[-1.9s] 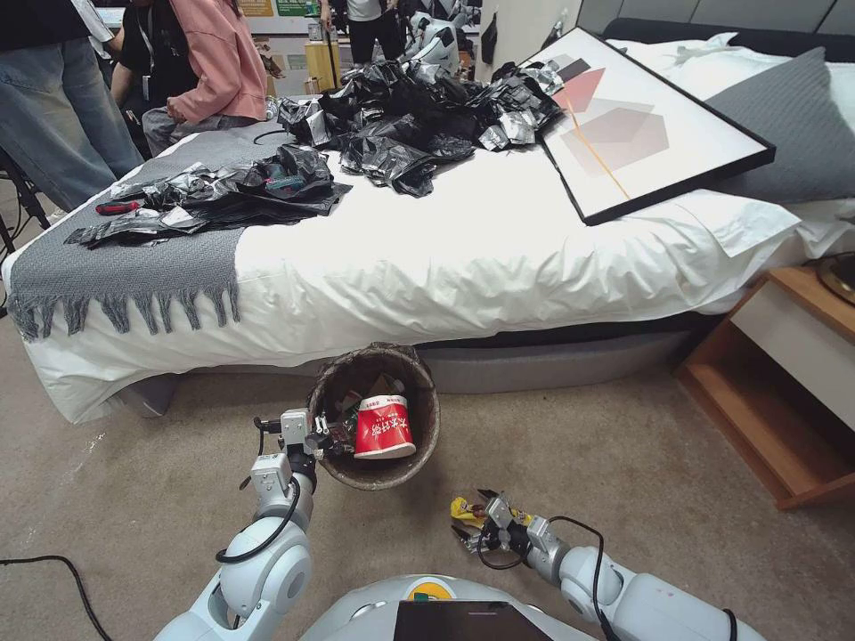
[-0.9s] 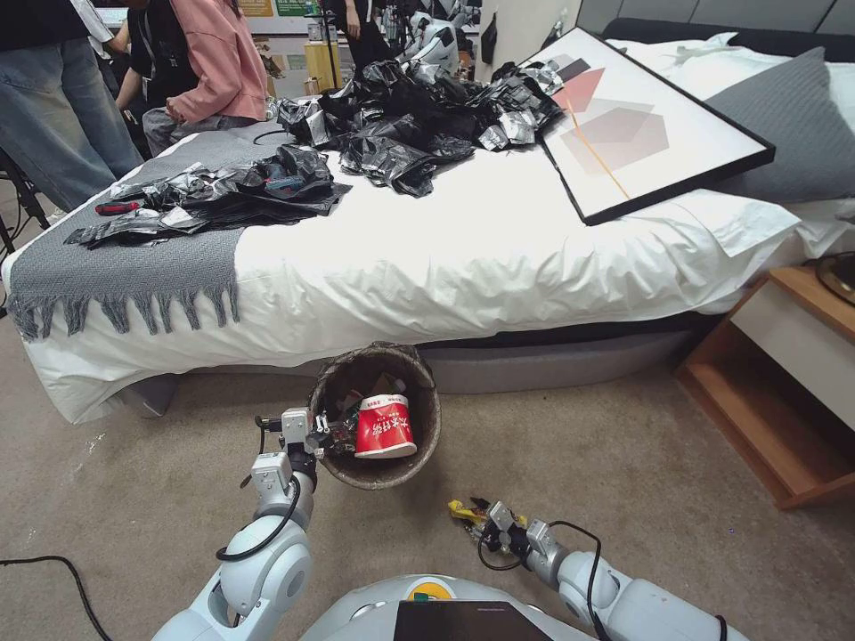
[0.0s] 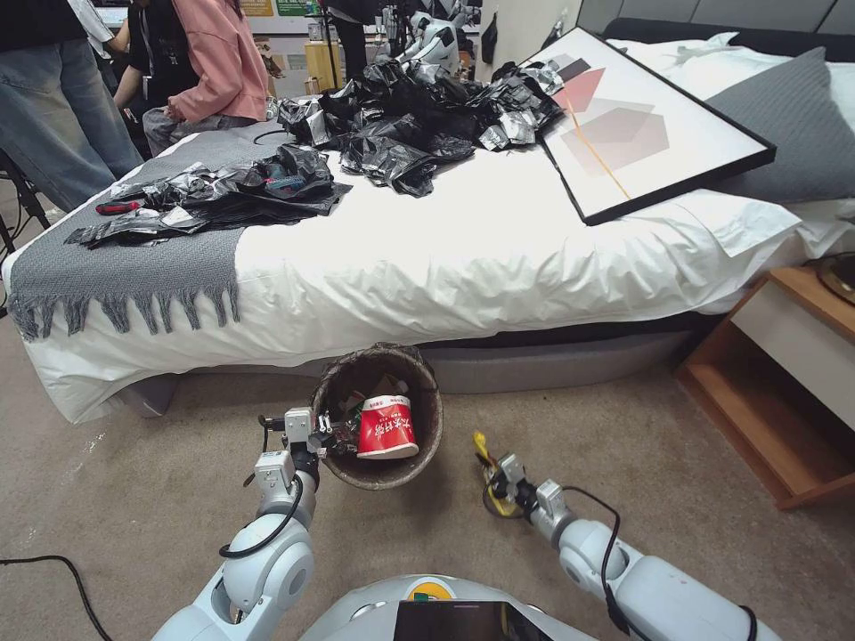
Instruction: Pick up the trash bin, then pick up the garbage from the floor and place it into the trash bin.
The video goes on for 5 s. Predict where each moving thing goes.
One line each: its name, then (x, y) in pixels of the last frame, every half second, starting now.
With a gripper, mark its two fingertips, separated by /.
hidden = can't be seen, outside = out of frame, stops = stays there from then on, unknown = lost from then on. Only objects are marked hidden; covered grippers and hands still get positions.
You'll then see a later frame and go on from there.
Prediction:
trash bin with dark liner: (377, 418) (383, 429) (386, 433) stops
yellow snack wrapper: (493, 474) (510, 370) (472, 367) (433, 365) (402, 377) (382, 412) (374, 425) (370, 425) (363, 427) (360, 431) (356, 429)
red paper cup: (387, 427) (393, 438) (394, 442) stops
robot's left gripper: (327, 397)/(328, 397) (335, 407)/(335, 407) stops
robot's right gripper: (477, 455)/(477, 455) (501, 342)/(501, 342) (492, 278)/(492, 278) (427, 306)/(427, 306) (377, 353)/(377, 353) (352, 398)/(352, 398) (352, 405)/(352, 406) (365, 391)/(351, 404) (388, 372)/(349, 401) (425, 315)/(378, 342) (526, 273)/(471, 289)

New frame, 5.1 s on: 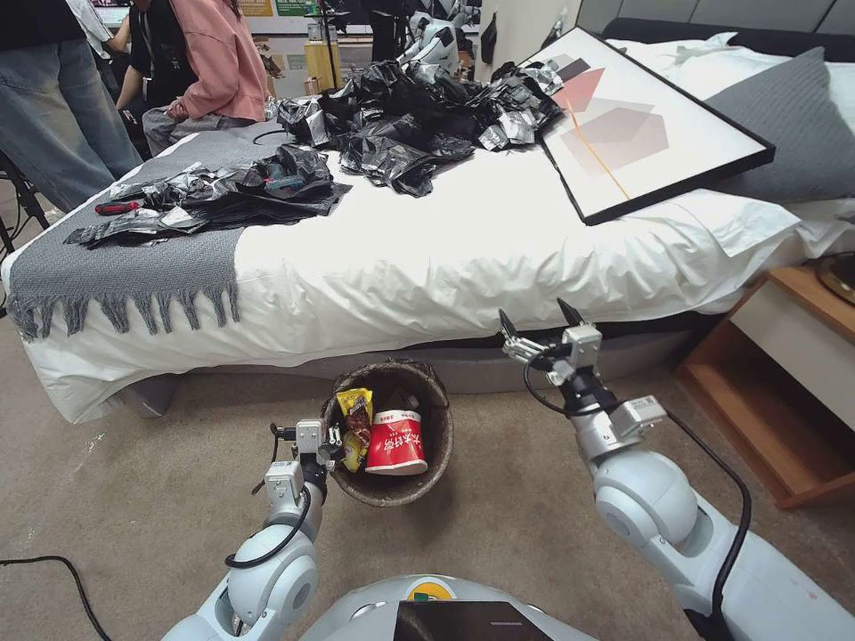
trash bin with dark liner: (387, 434) (383, 431) (383, 428) (383, 427) (383, 427) (381, 426) (379, 425) stops
robot's left gripper: (339, 409)/(339, 409) (335, 406)/(335, 406) (335, 405)/(335, 404) (335, 404)/(335, 404) (334, 404)/(334, 404) (331, 403)/(332, 403) (329, 401)/(329, 401) stops
robot's right gripper: (545, 284)/(489, 297) (585, 345)/(530, 351) (592, 359)/(535, 362) (586, 361)/(530, 362) (581, 360)/(525, 362) (573, 363)/(518, 365) (569, 366)/(514, 368) (565, 367)/(511, 369) stops

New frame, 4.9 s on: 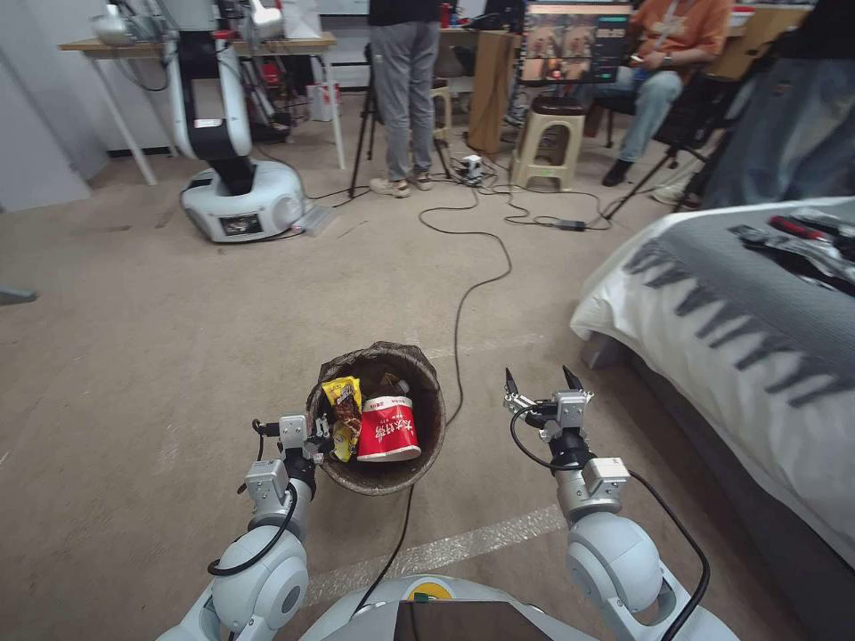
trash bin with dark liner: (377, 421) (377, 422) (380, 422) (390, 421) (389, 431) (389, 441) stops
yellow snack wrapper: (343, 418) (344, 419) (346, 418) (357, 418) (360, 429) (363, 439) (364, 440) (364, 436) (366, 434) stops
red paper cup: (387, 429) (388, 431) (391, 430) (402, 433) (404, 443) (406, 453) (407, 453) (407, 449) stops
robot's left gripper: (325, 399)/(326, 399) (325, 401)/(325, 401) (326, 399)/(326, 399) (342, 402)/(342, 401) (347, 410)/(347, 410) (351, 424)/(351, 424) (345, 433)/(345, 433) (345, 434)/(347, 434) (343, 430)/(367, 423) (335, 410)/(377, 400) (309, 380)/(357, 377)

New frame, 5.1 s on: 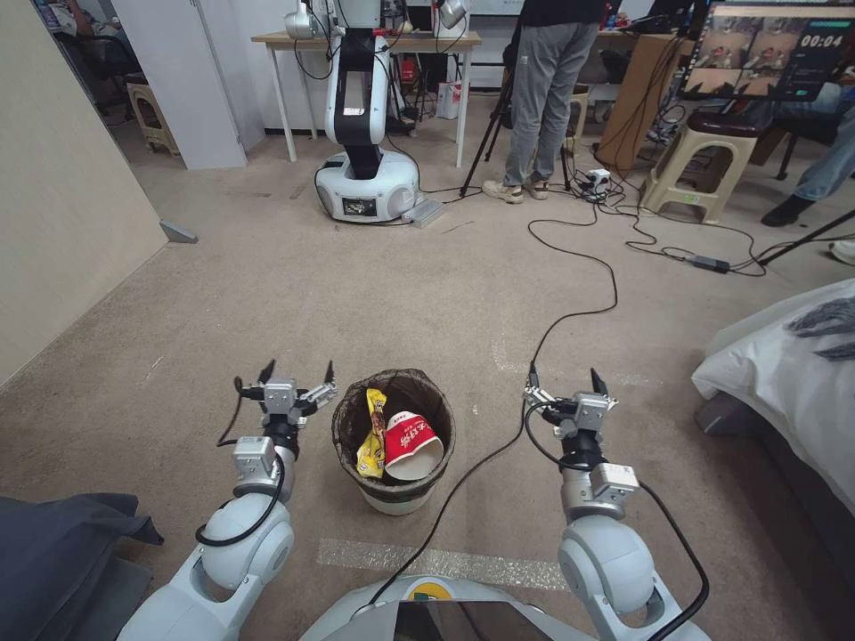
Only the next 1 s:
robot's left gripper: (295, 368)/(347, 368) (257, 368)/(317, 367) (257, 368)/(317, 367)
robot's right gripper: (579, 373)/(523, 366) (607, 366)/(548, 356) (608, 366)/(549, 357)

